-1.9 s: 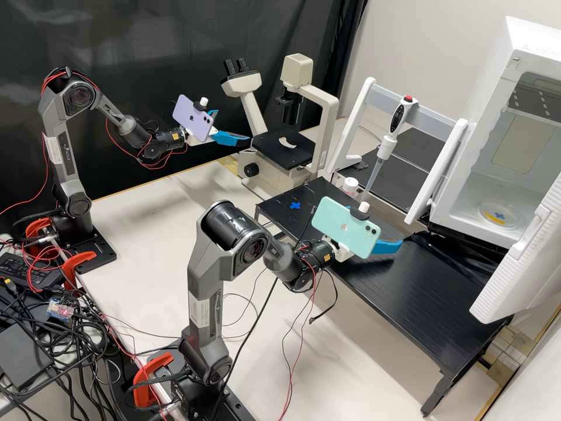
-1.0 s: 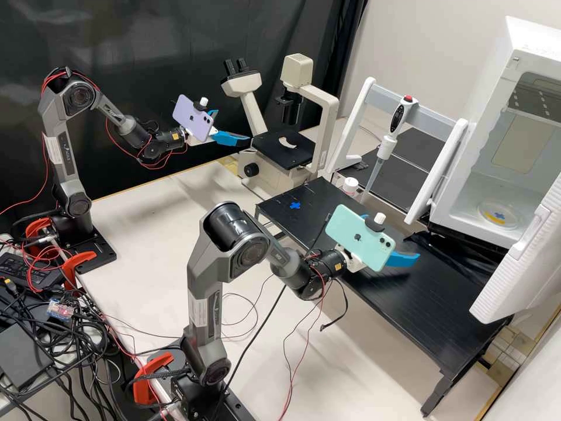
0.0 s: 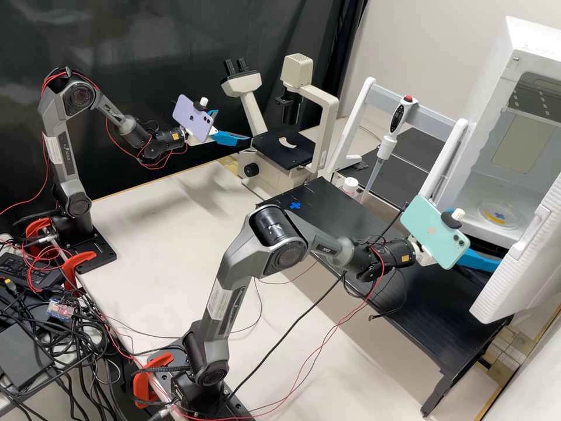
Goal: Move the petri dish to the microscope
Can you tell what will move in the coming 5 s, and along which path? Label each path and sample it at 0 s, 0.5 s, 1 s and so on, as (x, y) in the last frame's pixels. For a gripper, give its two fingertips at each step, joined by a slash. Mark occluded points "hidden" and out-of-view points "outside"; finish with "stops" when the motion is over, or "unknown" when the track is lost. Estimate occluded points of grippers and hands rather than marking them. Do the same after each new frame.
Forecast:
robot's right gripper: (501, 264)/(458, 215) (523, 246)/(479, 199) (521, 237)/(476, 196) (522, 235)/(476, 198) (524, 232)/(478, 196) (527, 236)/(479, 196) (526, 235)/(475, 198) (527, 220)/(471, 192) (523, 221)/(469, 192) (524, 229)/(470, 197) (531, 231)/(478, 196)

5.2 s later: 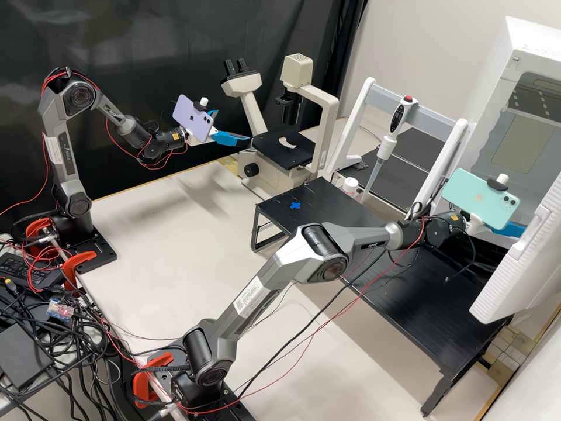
clear petri dish: (500, 213) (500, 213) (500, 213) (502, 214) (503, 214) (505, 214) (492, 210) (484, 233) (460, 247) (405, 231) (342, 191)
robot's right gripper: (533, 230)/(479, 194) (532, 230)/(479, 195) (533, 232)/(482, 197) (528, 225)/(493, 201) (526, 223)/(491, 200) (523, 226)/(489, 202) (509, 225)/(474, 201) (503, 245)/(469, 216) (479, 259)/(445, 229) (422, 241)/(386, 217) (361, 196)/(322, 186)

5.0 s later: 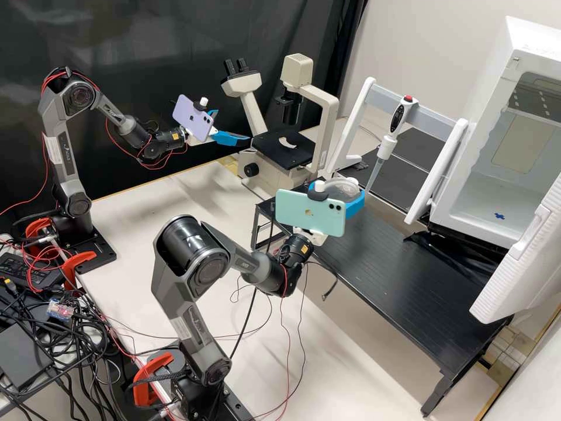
clear petri dish: (342, 191) (294, 173) (268, 153) (270, 146) (280, 141) (288, 138) (289, 140) (285, 140) stops
robot's right gripper: (361, 196)/(322, 186) (311, 170)/(273, 170) (286, 149)/(250, 153) (288, 146)/(255, 150) (297, 136)/(265, 139) (309, 147)/(279, 145) (310, 151)/(279, 148) (310, 152)/(263, 147) (310, 150)/(263, 148) (313, 156)/(266, 150) (300, 169)/(249, 172)

